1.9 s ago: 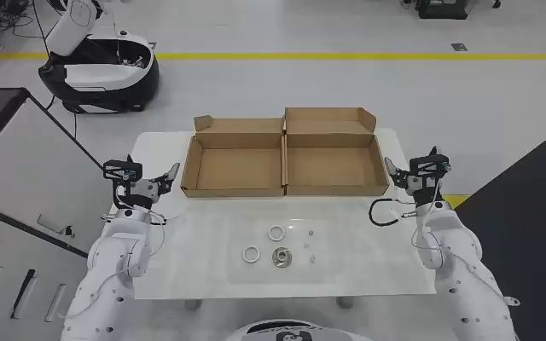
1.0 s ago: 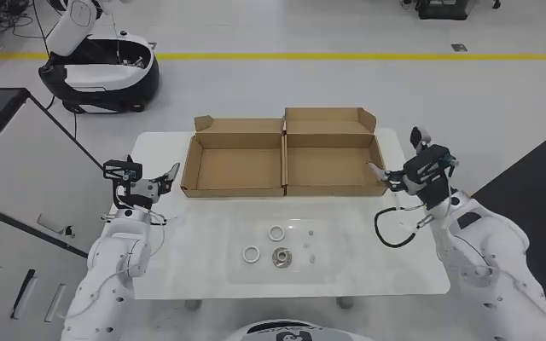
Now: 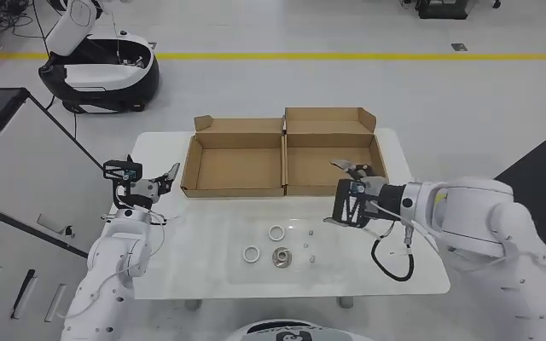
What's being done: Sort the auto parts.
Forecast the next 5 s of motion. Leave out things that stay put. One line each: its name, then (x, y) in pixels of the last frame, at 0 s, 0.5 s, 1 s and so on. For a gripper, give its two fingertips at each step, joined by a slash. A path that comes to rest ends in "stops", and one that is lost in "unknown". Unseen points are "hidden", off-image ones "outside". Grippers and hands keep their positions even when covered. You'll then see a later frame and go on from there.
robot's right gripper: (324, 225)/(336, 159) (322, 242)/(320, 178) (334, 250)/(323, 192) (328, 263)/(318, 207) (325, 261)/(320, 209) (325, 263)/(319, 211) (327, 272)/(323, 219) (324, 271)/(322, 221) (318, 263)/(318, 232) (314, 263)/(315, 241) (315, 268)/(316, 247)

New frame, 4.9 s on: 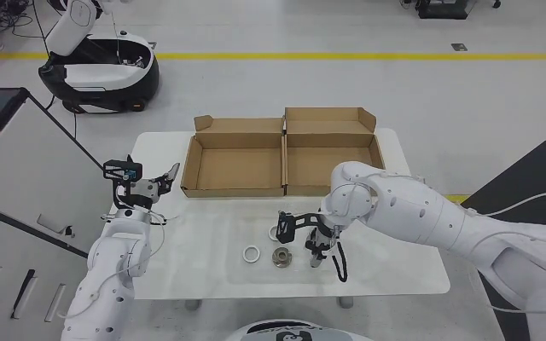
silver bolt: hidden hidden hidden hidden (312, 260) (307, 251) (302, 242) (297, 237) (298, 233) (302, 229) (306, 226)
robot's right gripper: (314, 268)/(315, 246) (314, 270)/(315, 248) (312, 270)/(314, 250) (314, 264)/(315, 254) (316, 255)/(316, 255) (314, 242)/(314, 242) (309, 235)/(309, 234) (302, 230)/(301, 230) (317, 239)/(317, 238) (314, 237)/(314, 237) (312, 218)/(312, 217)

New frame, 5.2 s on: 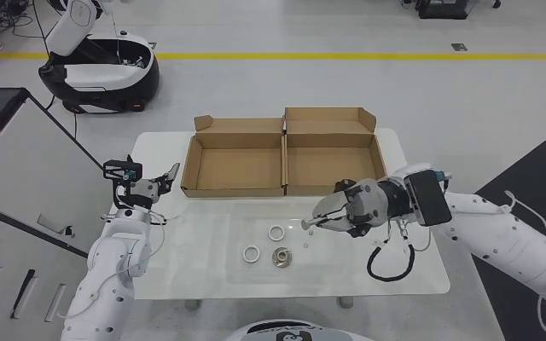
silver bolt: (307, 224) (331, 240) (407, 215) (406, 211) (406, 206) (405, 202) (353, 194) (310, 188) (347, 188) (346, 185) (342, 169)
robot's right gripper: (314, 216)/(313, 215) (334, 226)/(333, 225) (395, 202)/(394, 200) (435, 208)/(433, 206) (340, 201)/(339, 199) (388, 194)/(387, 193) (372, 181)/(371, 180) (312, 187)/(312, 186) (342, 189)/(341, 187) (342, 188)/(341, 187) (339, 172)/(338, 171)

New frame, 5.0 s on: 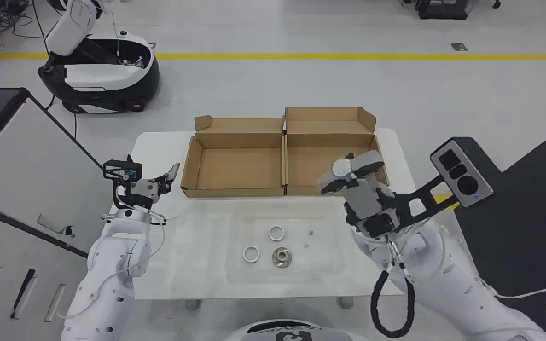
silver bolt: (342, 169) (373, 118) (360, 88) (335, 106) hidden hidden (337, 154) (342, 161) (347, 169) stops
robot's right gripper: (339, 172)/(338, 171) (376, 124)/(376, 123) (369, 89)/(369, 88) (333, 100)/(333, 100) (331, 122)/(331, 121) (335, 141)/(335, 141) (342, 150)/(342, 150) (351, 160)/(351, 160) (350, 165)/(350, 165) (351, 175)/(348, 155) (348, 172)/(341, 132)

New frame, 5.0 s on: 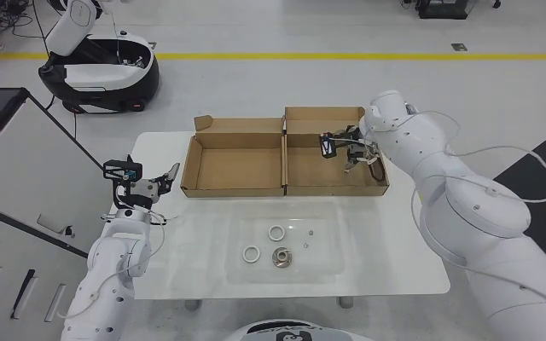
robot's right gripper: (348, 172)/(341, 132) (335, 161)/(325, 119) (322, 157)/(311, 111) (324, 180)/(310, 132) (335, 206)/(314, 157) (333, 207)/(311, 157) (315, 227)/(301, 174) (312, 246)/(312, 194) (313, 253)/(316, 204) (310, 261)/(312, 218) (307, 256)/(308, 232)

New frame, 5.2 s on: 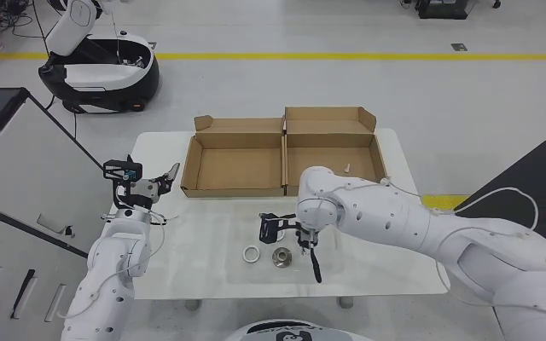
small silver nut: hidden hidden hidden hidden hidden hidden hidden hidden (293, 198) (278, 202) (267, 204)
robot's right gripper: (306, 255)/(307, 232) (305, 255)/(307, 234) (306, 254)/(308, 236) (306, 253)/(308, 236) (306, 245)/(306, 245) (301, 236)/(301, 236) (309, 220)/(309, 219) (314, 189)/(314, 189) (287, 196)/(287, 195) (280, 197)/(280, 197) (270, 194)/(269, 193)

